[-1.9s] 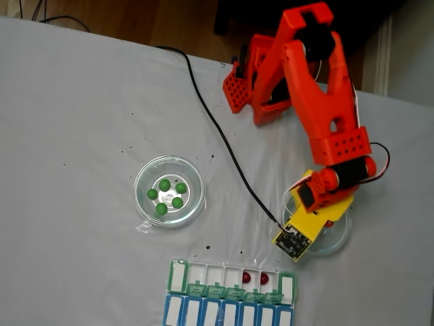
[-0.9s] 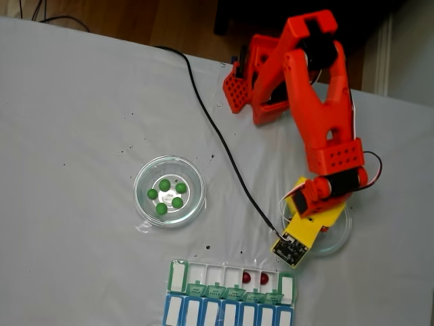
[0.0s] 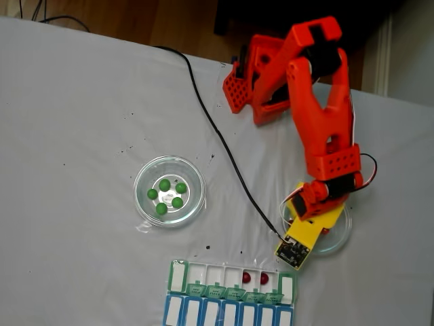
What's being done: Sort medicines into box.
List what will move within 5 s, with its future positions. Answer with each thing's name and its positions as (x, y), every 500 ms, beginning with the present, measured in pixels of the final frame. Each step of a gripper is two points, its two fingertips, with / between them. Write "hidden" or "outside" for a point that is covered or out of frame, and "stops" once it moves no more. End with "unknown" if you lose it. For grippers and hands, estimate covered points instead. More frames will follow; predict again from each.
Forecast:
red round pill: hidden hidden hidden hidden (296, 221) (269, 240) hidden hidden hidden hidden hidden
orange robot gripper: (299, 215)/(307, 221) (299, 215)/(306, 221) (300, 214)/(305, 221) (300, 213)/(305, 220) (294, 217)/(298, 225) (261, 238)/(262, 246) (230, 249)/(229, 258) (230, 253)/(230, 262) (232, 256)/(231, 265) (234, 260)/(233, 268) (235, 266)/(235, 275)

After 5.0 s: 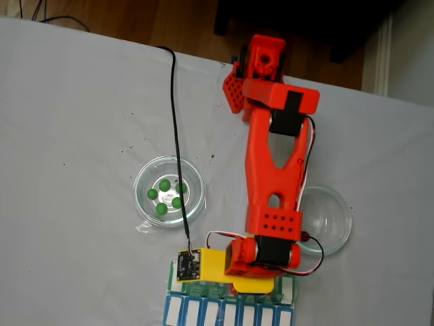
orange robot gripper: (235, 266)/(235, 275) (234, 276)/(233, 285) (233, 274)/(232, 284) (232, 273)/(231, 298) (232, 273)/(231, 302) (231, 273)/(231, 294) (231, 273)/(231, 303) (230, 269)/(231, 295) (230, 264)/(231, 289) (238, 262)/(239, 274) (261, 255)/(263, 266)

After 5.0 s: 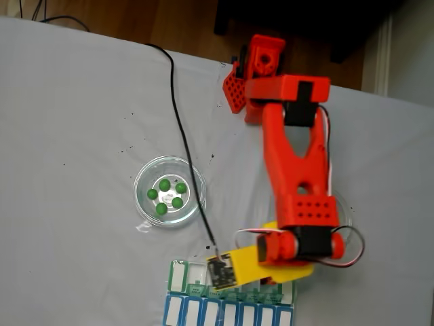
orange robot gripper: (261, 255)/(263, 266) (306, 236)/(309, 245) (304, 231)/(307, 240) (302, 226)/(305, 235) (301, 224)/(304, 237) stops

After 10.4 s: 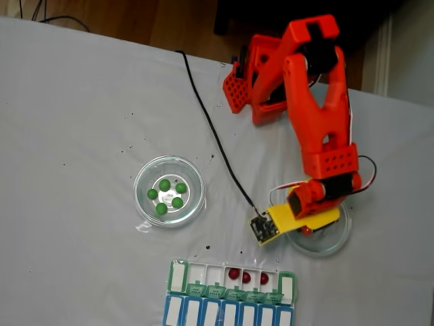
red round pill: (300, 228) (272, 237) (235, 251) hidden hidden hidden hidden hidden hidden hidden hidden
orange robot gripper: (297, 221)/(301, 230) (271, 232)/(273, 240) (236, 247)/(234, 255) (203, 259)/(201, 267) (206, 250)/(204, 259) (204, 258)/(202, 267) (208, 267)/(206, 275) (209, 269)/(207, 278) (213, 264)/(211, 273) (215, 261)/(214, 270) (215, 266)/(213, 275)

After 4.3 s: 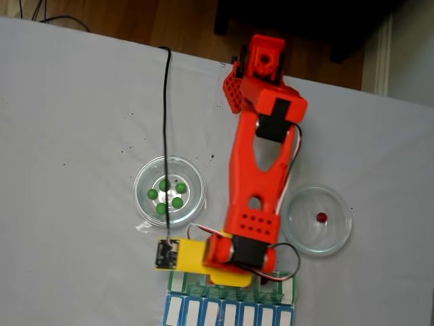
orange robot gripper: (215, 259)/(214, 268) (215, 264)/(213, 273) (215, 268)/(213, 278) (214, 272)/(213, 283) (214, 273)/(212, 288) (214, 272)/(214, 296) (231, 261)/(232, 280) (252, 250)/(255, 264) (288, 231)/(292, 244) (309, 211)/(312, 224) (316, 204)/(318, 217)

